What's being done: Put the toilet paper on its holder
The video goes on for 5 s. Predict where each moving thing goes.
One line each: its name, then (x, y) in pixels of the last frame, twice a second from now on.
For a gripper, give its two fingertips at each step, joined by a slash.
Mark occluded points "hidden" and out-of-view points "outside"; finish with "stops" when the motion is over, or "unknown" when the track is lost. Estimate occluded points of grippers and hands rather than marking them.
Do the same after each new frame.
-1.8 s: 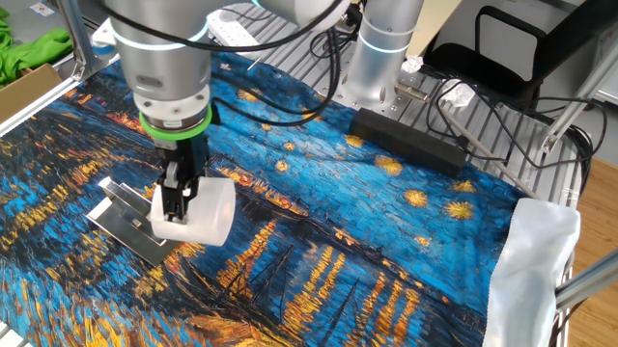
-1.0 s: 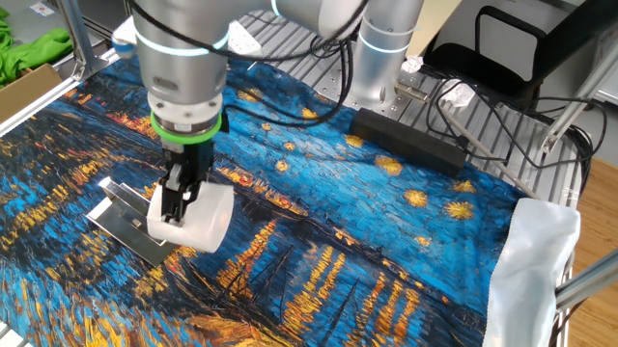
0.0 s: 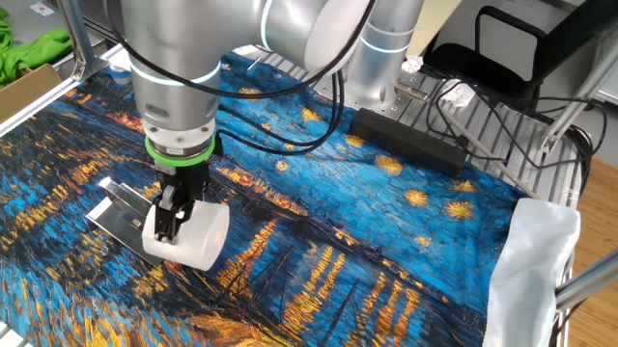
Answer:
white toilet paper roll: (186, 233) (180, 234) (175, 234) (172, 234) (174, 232) (175, 232) (175, 233) (175, 232) (173, 232) (172, 232) (168, 233)
gripper: (171, 241)/(195, 205) (162, 243)/(187, 209) (156, 239)/(183, 207) (152, 240)/(181, 208) (157, 236)/(186, 205) (159, 236)/(187, 204) (158, 239)/(186, 205) (158, 238)/(186, 203) (156, 239)/(184, 203) (155, 239)/(183, 203) (149, 241)/(177, 205)

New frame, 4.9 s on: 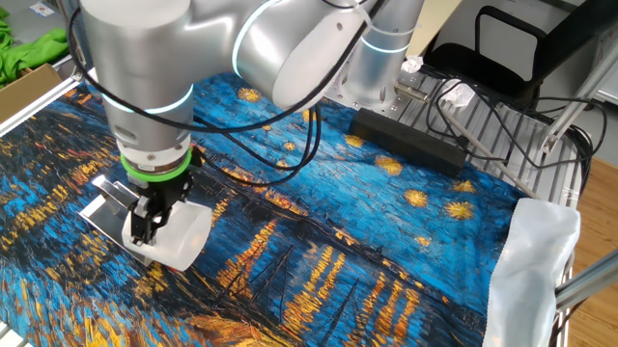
gripper: (150, 240)/(178, 204) (154, 240)/(183, 205) (158, 237)/(186, 202) (156, 240)/(183, 203) (153, 238)/(184, 203) (142, 242)/(175, 207) (139, 241)/(171, 205) stops

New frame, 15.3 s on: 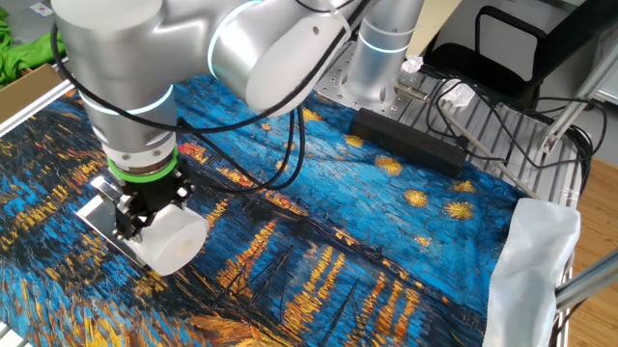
white toilet paper roll: (163, 235) (161, 233) (158, 227) (148, 219) (135, 213) (123, 209) stops
gripper: (138, 237)/(176, 209) (139, 236)/(175, 208) (134, 230)/(170, 201) (123, 221)/(158, 191) (110, 216)/(144, 187) (96, 213)/(131, 184) (93, 210)/(129, 182) stops

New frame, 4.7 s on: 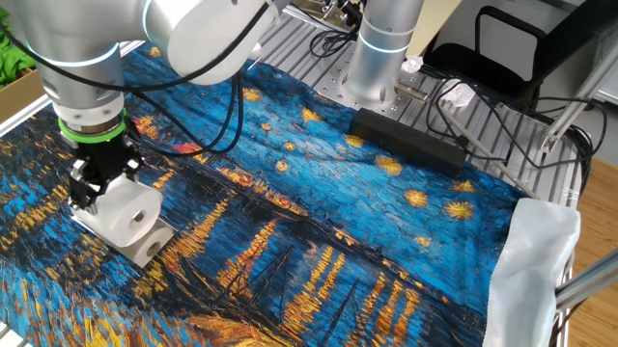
gripper: (93, 211)/(129, 184) (87, 212)/(133, 180) (89, 216)/(132, 185) (100, 212)/(129, 192) (94, 217)/(134, 186) (112, 216)/(148, 181) (150, 203)/(165, 180) (175, 187)/(178, 176) (184, 175)/(184, 175) stops

